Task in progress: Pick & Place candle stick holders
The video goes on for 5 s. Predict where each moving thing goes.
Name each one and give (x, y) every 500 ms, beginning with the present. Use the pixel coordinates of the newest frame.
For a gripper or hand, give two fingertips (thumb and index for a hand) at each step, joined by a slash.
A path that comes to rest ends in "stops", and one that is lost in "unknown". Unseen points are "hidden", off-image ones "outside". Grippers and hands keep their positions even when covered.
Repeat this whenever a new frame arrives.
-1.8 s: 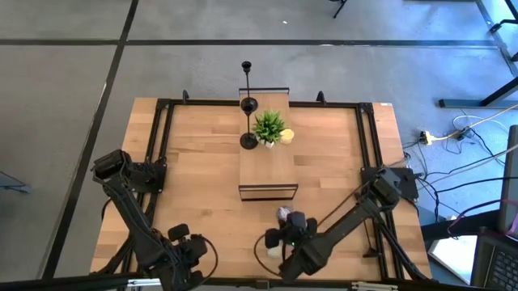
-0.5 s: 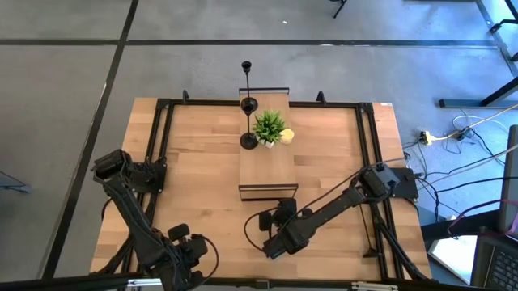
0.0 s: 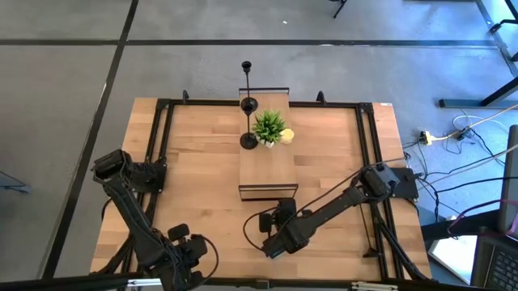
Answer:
robot's right gripper: (281, 214)/(281, 214) (282, 227)/(282, 227) (285, 236)/(285, 236) (284, 252)/(286, 250) (292, 249)/(307, 240) (283, 241)/(301, 233) (282, 241)/(300, 235) (282, 241)/(300, 236) (282, 238)/(298, 234) (280, 239)/(296, 236) (257, 236)/(272, 229)

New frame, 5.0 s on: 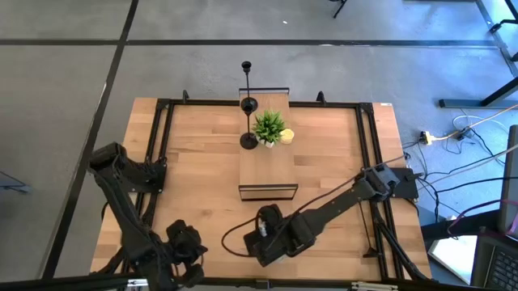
blue patterned candle jar: (265, 229) (248, 233) (235, 244) (236, 254) (231, 252) (230, 247) (219, 257) (208, 268) (197, 278) (201, 276) (205, 275)
robot's left gripper: (207, 250)/(207, 250) (178, 225)/(178, 225) (179, 250)/(178, 253) (216, 235)/(213, 249) (226, 233)/(223, 247) (227, 234)/(225, 243) (227, 233)/(227, 233) (212, 246)/(212, 246) (204, 263)/(204, 263) (206, 269)/(206, 269) (210, 261)/(210, 261)
robot's right gripper: (257, 236)/(272, 229) (239, 240)/(250, 227) (227, 260)/(227, 244) (232, 272)/(231, 255) (224, 266)/(225, 251) (221, 259)/(222, 245) (221, 258)/(223, 243) (221, 263)/(223, 246) (243, 280)/(249, 260) (223, 267)/(228, 251) (212, 259)/(219, 248)

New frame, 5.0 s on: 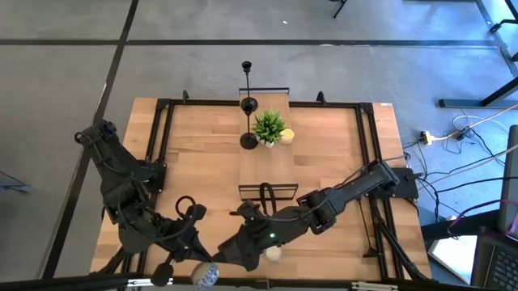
blue patterned candle jar: (205, 275) (204, 280) (207, 276) (208, 275) (213, 272) (214, 272) (215, 272) (216, 271) (217, 270) stops
robot's left gripper: (210, 261)/(210, 261) (211, 265)/(211, 265) (213, 263)/(213, 263) (216, 260)/(216, 260) (222, 255)/(222, 255) (225, 253)/(225, 253) (229, 259)/(229, 259) (228, 256)/(228, 256) (229, 255)/(229, 255) stops
robot's right gripper: (212, 259)/(219, 248) (219, 271)/(226, 257) (209, 279)/(214, 262) (210, 277)/(216, 259) (210, 277)/(216, 259) (210, 277)/(216, 259) (210, 275)/(215, 261) (210, 281)/(215, 265) (210, 280)/(215, 266) (209, 278)/(215, 266) (209, 274)/(215, 264)

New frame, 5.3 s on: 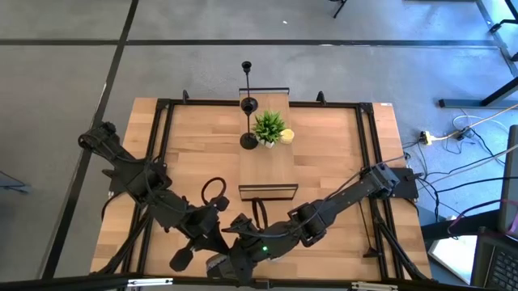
blue patterned candle jar: (219, 267) (218, 254) (257, 202) (287, 176) (279, 169) (278, 140) (288, 111) (287, 100) (287, 89) (294, 86) (291, 93)
robot's left gripper: (229, 254)/(228, 254) (222, 213)/(218, 223) (208, 213)/(205, 224) (202, 209)/(202, 219) (211, 184)/(214, 192) (214, 173)/(218, 179) (224, 168)/(228, 173) (227, 156)/(233, 160) (223, 151)/(229, 154) (218, 146)/(224, 149) (217, 149)/(223, 151)
robot's right gripper: (208, 273)/(214, 263) (206, 272)/(211, 261) (235, 209)/(244, 192) (281, 180)/(295, 166) (257, 190)/(261, 169) (270, 157)/(270, 134) (283, 106)/(285, 87) (277, 87)/(283, 74) (276, 89)/(280, 78) (286, 92)/(289, 80) (284, 98)/(287, 87)

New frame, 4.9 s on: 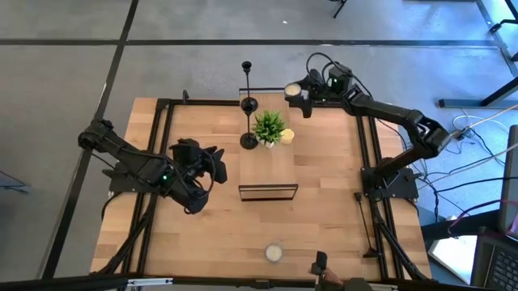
blue patterned candle jar: (293, 91) (284, 101) (284, 103) stops
operator's hand: (321, 277)/(326, 270) (308, 280)/(314, 274) (308, 281)/(314, 275) (310, 280)/(315, 274) (308, 278)/(314, 271) (308, 277)/(313, 270) (303, 279)/(308, 272) (303, 278)/(309, 271) (309, 268)/(322, 272) outside outside
robot's left gripper: (217, 148)/(223, 150) (217, 149)/(223, 151) (217, 148)/(223, 150) (217, 149)/(223, 151) (215, 149)/(221, 151) (215, 150)/(221, 152) (214, 151)/(220, 153) (214, 152)/(220, 154) (214, 152)/(220, 154) (211, 149)/(218, 151) (189, 117)/(195, 119)
robot's right gripper: (285, 97)/(288, 85) (276, 106)/(281, 95) (273, 107)/(279, 96) (277, 109)/(280, 98) (277, 108)/(280, 98) (276, 108)/(280, 97) (273, 113)/(276, 101) (272, 111)/(276, 98) (276, 99)/(281, 86) (292, 98)/(296, 87) (295, 127)/(298, 123)

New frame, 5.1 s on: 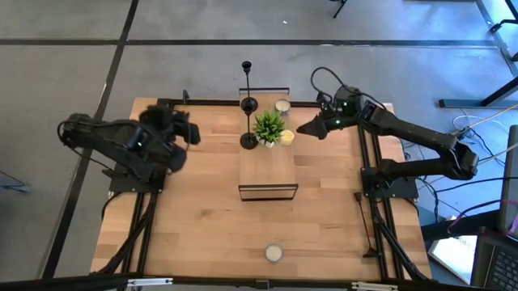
robot's left gripper: (185, 112)/(189, 113) (160, 91)/(160, 91) (204, 80)/(204, 80) (237, 115)/(237, 116) (221, 104)/(221, 104) stops
robot's right gripper: (296, 130)/(298, 128) (294, 129)/(294, 129) (289, 123)/(289, 123) (293, 125)/(293, 125) (291, 121)/(291, 121) (287, 115)/(287, 115) (284, 119)/(284, 119) (284, 116)/(284, 116) stops

